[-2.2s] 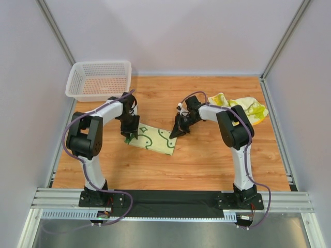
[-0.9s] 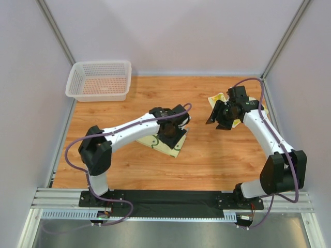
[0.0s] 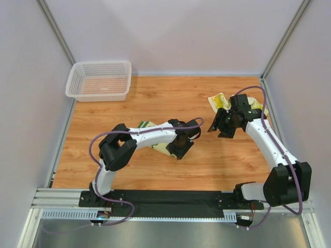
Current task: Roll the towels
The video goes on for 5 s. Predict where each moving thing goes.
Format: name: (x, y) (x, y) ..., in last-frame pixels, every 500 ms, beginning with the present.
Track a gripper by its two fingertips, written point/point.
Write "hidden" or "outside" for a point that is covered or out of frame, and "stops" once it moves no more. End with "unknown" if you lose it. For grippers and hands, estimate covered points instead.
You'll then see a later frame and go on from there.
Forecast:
robot's left gripper: (173, 154)/(179, 159) (175, 155)/(178, 157) (174, 156)/(174, 156) (174, 151)/(174, 151) (172, 153)/(172, 153) (174, 154)/(174, 154) (172, 155)/(172, 155) (166, 155)/(166, 155) (161, 157)/(161, 157) (161, 153)/(161, 153) (161, 154)/(161, 154)
robot's right gripper: (209, 131)/(218, 136) (208, 131)/(217, 136) (199, 132)/(209, 138) (179, 138)/(188, 145) (180, 138)/(181, 139) (183, 136)/(186, 137) (188, 127)/(193, 129) (188, 130)/(193, 131) (181, 136)/(188, 138) (176, 55)/(186, 73) (193, 39)/(192, 66)

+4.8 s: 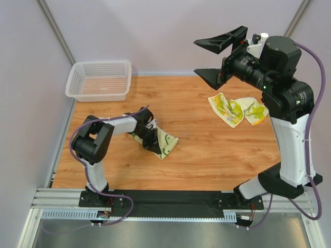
pale yellow towel with green pattern: (155, 139) (153, 137) (152, 135) (150, 134) (147, 132) (144, 130) stops
robot's left gripper: (161, 154)/(161, 154) (161, 154)/(161, 154) (160, 154)/(160, 154) (155, 146)/(155, 146) (149, 147)/(149, 147) (148, 144)/(148, 144) (147, 143)/(147, 143) (146, 142)/(146, 142) (141, 137)/(145, 135) (150, 132)/(153, 133) (150, 140)/(154, 141)
robot's right gripper: (196, 41)/(196, 68) (191, 37)/(189, 64) (195, 81)/(198, 101) (192, 112)/(202, 124) (178, 129)/(184, 132) (156, 134)/(159, 135) (152, 135)/(154, 136) (157, 129)/(158, 130) (160, 131)/(161, 132) stops

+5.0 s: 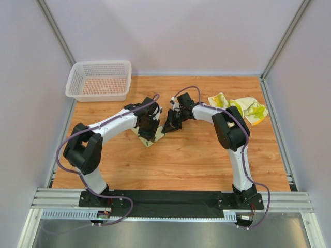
pale yellow towel with green pattern: (146, 129) (147, 129) (147, 129) (148, 129) (148, 129) (149, 131) (151, 134) (163, 139) stops
robot's left gripper: (150, 140)/(154, 141) (147, 140)/(152, 142) (145, 141)/(150, 143) (146, 142)/(153, 145) (146, 143)/(152, 145) (146, 144)/(149, 145) (155, 149)/(155, 149) (176, 151)/(176, 151) (176, 151)/(177, 150) (175, 152)/(176, 152) (170, 150)/(175, 150)
robot's right gripper: (162, 132)/(163, 132) (163, 133)/(163, 133) (163, 133)/(164, 133) (168, 129)/(170, 130) (179, 124)/(183, 126) (185, 131)/(189, 134) (187, 131)/(191, 133) (186, 137)/(193, 140) (177, 141)/(185, 144) (177, 141)/(180, 143) (178, 140)/(180, 140)

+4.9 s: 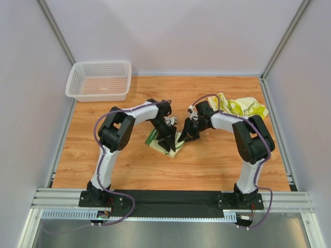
robot's left gripper: (171, 152)/(175, 151) (167, 142)/(175, 146) (166, 147)/(176, 154) (170, 148)/(176, 152) (174, 150)/(175, 151) (174, 148)/(175, 148) (171, 148)/(172, 147) (167, 146)/(169, 145) (167, 146)/(169, 144) (163, 145)/(167, 142) (159, 139)/(165, 141)
robot's right gripper: (178, 142)/(180, 142) (177, 138)/(178, 138) (177, 139)/(179, 140) (177, 141)/(178, 141) (178, 142)/(180, 142) (181, 130)/(189, 135) (179, 137)/(187, 142) (171, 138)/(178, 141) (169, 135)/(173, 138) (169, 135)/(170, 136) (169, 134)/(171, 135)

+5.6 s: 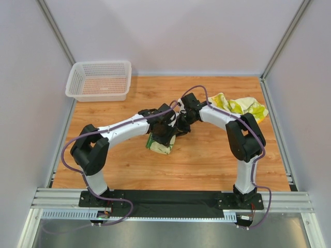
pale yellow towel with green pattern: (161, 141) (160, 142) (161, 142) (161, 143) (161, 143) (160, 145) (157, 149) (155, 151) (155, 151) (155, 151) (157, 148)
robot's left gripper: (162, 143)/(168, 146) (162, 143)/(170, 147) (163, 146)/(171, 151) (162, 148)/(171, 153) (163, 149)/(170, 153) (165, 152)/(167, 154) (157, 157)/(159, 158) (154, 160)/(156, 160) (154, 160)/(156, 159) (155, 160)/(156, 159) (150, 155)/(156, 155)
robot's right gripper: (170, 136)/(172, 137) (170, 138)/(172, 138) (169, 137)/(171, 138) (170, 138)/(172, 139) (170, 140)/(172, 141) (172, 140)/(178, 144) (185, 134)/(194, 139) (175, 139)/(182, 143) (163, 145)/(169, 148) (160, 146)/(163, 147) (163, 143)/(164, 144)

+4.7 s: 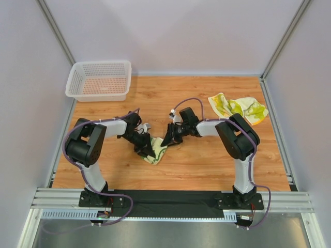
pale yellow towel with green pattern: (155, 150) (158, 148) (160, 149) (160, 150) (161, 150) (161, 149) (161, 146) (159, 146) (156, 146) stops
robot's left gripper: (153, 158)/(155, 157) (149, 152)/(156, 153) (153, 145)/(160, 149) (159, 155)/(165, 160) (157, 154)/(166, 159) (161, 154)/(162, 155) (160, 152)/(161, 152) (157, 151)/(160, 151) (155, 151)/(157, 150) (152, 149)/(158, 146) (144, 146)/(152, 145)
robot's right gripper: (161, 146)/(162, 146) (165, 143)/(167, 143) (167, 143)/(169, 144) (167, 144)/(169, 145) (167, 145)/(169, 145) (167, 140)/(176, 143) (173, 128)/(182, 133) (162, 137)/(171, 142) (159, 142)/(165, 145) (157, 142)/(159, 142) (158, 142)/(159, 142)

